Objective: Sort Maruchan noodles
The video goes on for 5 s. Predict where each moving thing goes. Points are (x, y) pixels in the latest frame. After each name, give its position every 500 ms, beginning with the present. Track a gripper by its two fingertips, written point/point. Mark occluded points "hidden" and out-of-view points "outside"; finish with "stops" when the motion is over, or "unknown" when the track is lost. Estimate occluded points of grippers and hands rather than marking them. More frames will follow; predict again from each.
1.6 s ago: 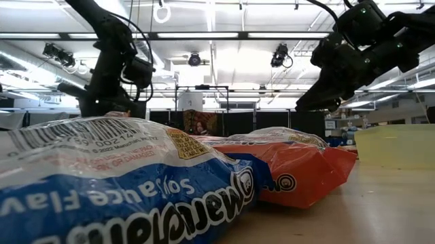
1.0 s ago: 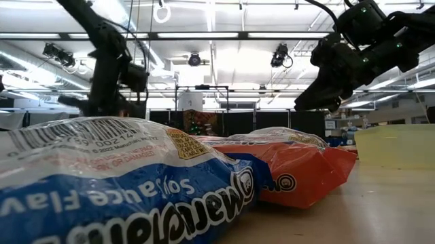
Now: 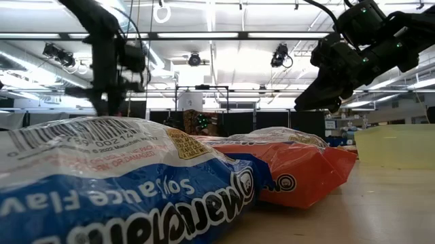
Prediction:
orange saucy noodle packet: hidden hidden (101, 132) (91, 131) (86, 129) (86, 129) (86, 129) (86, 129) (80, 128) (78, 123) (55, 121)
robot's left gripper: (105, 121)/(112, 121) (121, 108)/(132, 107) (114, 127)/(121, 127) (109, 116)/(111, 116) (119, 86)/(120, 85) (101, 76)/(102, 76) (112, 117)/(119, 117) (105, 122)/(111, 121) (99, 118)/(99, 118) (104, 92)/(104, 92) (80, 93)/(80, 93)
robot's right gripper: (295, 102)/(295, 108) (292, 106)/(294, 111) (294, 108)/(295, 113) (294, 107)/(295, 113) (290, 98)/(290, 102) (238, 66)/(240, 70) (237, 90)/(240, 94) (239, 93)/(241, 98) (242, 96)/(243, 100) (242, 94)/(243, 98) (246, 90)/(247, 94)

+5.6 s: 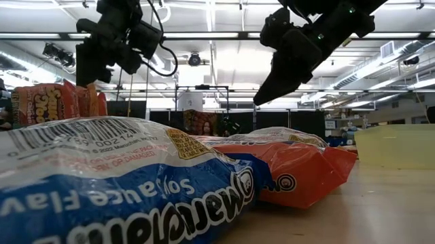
orange spicy chicken noodle packet: (266, 171) (266, 171) (266, 171) (266, 171) (266, 171) (305, 172) (318, 173) (330, 173) (268, 93) (178, 53) (116, 78)
robot's left gripper: (78, 89)/(77, 85) (113, 56)/(112, 49) outside (169, 31)/(181, 7) (133, 120)/(168, 77) (182, 161)/(222, 118) (213, 168)/(243, 129) (229, 152)/(234, 145) (210, 53)/(211, 52) (150, 23)/(150, 23) (108, 61)/(108, 61)
robot's right gripper: (255, 101)/(256, 103) (259, 101)/(259, 102) (293, 61)/(289, 67) (353, 46)/(338, 55) (391, 32)/(371, 46) (392, 34)/(374, 49) (376, 39)/(362, 53) (372, 42)/(358, 55) (361, 7)/(344, 22) outside (287, 2)/(286, 12)

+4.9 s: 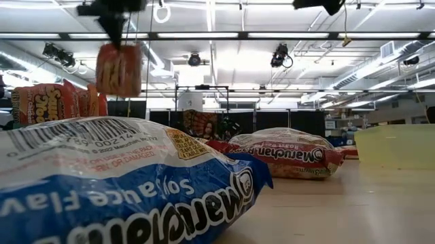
orange spicy chicken noodle packet: (119, 70) (106, 108) (95, 125) stops
dark red beef ramen packet: (285, 153) (285, 153) (285, 153) (285, 153) (285, 153) (285, 153) (303, 154) (311, 155) (323, 151) (281, 110) (360, 95)
robot's left gripper: (117, 49)/(117, 49) (105, 85)/(105, 85) (80, 93)/(76, 92) (117, 12)/outside outside outside outside outside outside outside outside
robot's right gripper: outside/(293, 7) (261, 25)/(263, 33) (253, 48)/(254, 54) (235, 50)/(230, 57) (249, 81)/(241, 99) (239, 124)/(226, 138) (278, 136)/(263, 150) (267, 137)/(252, 151) (274, 146)/(270, 150) (278, 71)/(278, 71) (353, 45)/(353, 45)

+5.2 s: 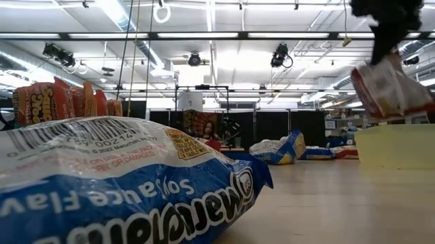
dark red beef ramen packet: (391, 89) (381, 121) (376, 127) (373, 130) stops
dark red beef ramen packet: (184, 152) (184, 152) (184, 152) (184, 152) (184, 152) (184, 152) (184, 152) (184, 152) (182, 141) (220, 113) (337, 66)
robot's left gripper: outside outside outside outside outside outside (76, 4)/outside (82, 128)/(79, 126) (115, 165)/(112, 167) (135, 96)/(132, 94) outside
robot's right gripper: (375, 65)/(375, 65) (373, 95)/(373, 95) (366, 96)/(367, 96) (366, 107)/(369, 106) (349, 81)/(357, 79) (253, 17)/(257, 34) (219, 66)/(238, 96) (203, 128)/(234, 160) (172, 122)/(194, 158) (201, 87)/(202, 89) (345, 49)/(345, 50)

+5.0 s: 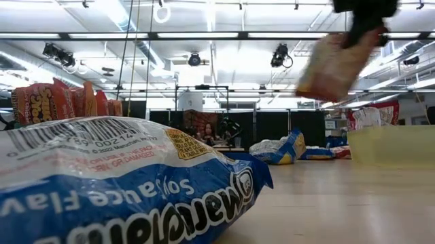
dark red beef ramen packet: (337, 66) (390, 86) (383, 115) (376, 126) (377, 127) (380, 129) (386, 134) stops
robot's left gripper: outside outside outside outside outside (136, 1)/outside outside outside outside outside outside
robot's right gripper: (345, 49)/(345, 50) (405, 64)/(404, 64) (398, 111)/(397, 111) (385, 116)/(375, 114) (372, 100)/(366, 96) (363, 90)/(361, 86) (274, 61)/(276, 66) (177, 101)/(184, 97) (169, 148)/(175, 137) (184, 134)/(184, 134) (281, 46)/(281, 46)

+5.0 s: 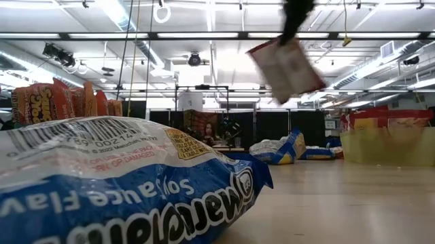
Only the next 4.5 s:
dark red beef ramen packet: (389, 136) (389, 136) (390, 136) (392, 136) (393, 136) (393, 136) (396, 129) (403, 117) (381, 130) (378, 133)
dark red beef ramen packet: (285, 68) (332, 93) (366, 112) (379, 120) (384, 123) (384, 123) (383, 124) (381, 127) (369, 129) (369, 130)
robot's right gripper: (281, 46)/(281, 46) (356, 76)/(356, 76) (364, 91)/(364, 91) (384, 108)/(382, 107) (376, 55)/(376, 63) (394, 104)/(389, 107) (390, 123)/(387, 122) (405, 95)/(404, 95) (373, 114)/(372, 114) (368, 112)/(368, 109)

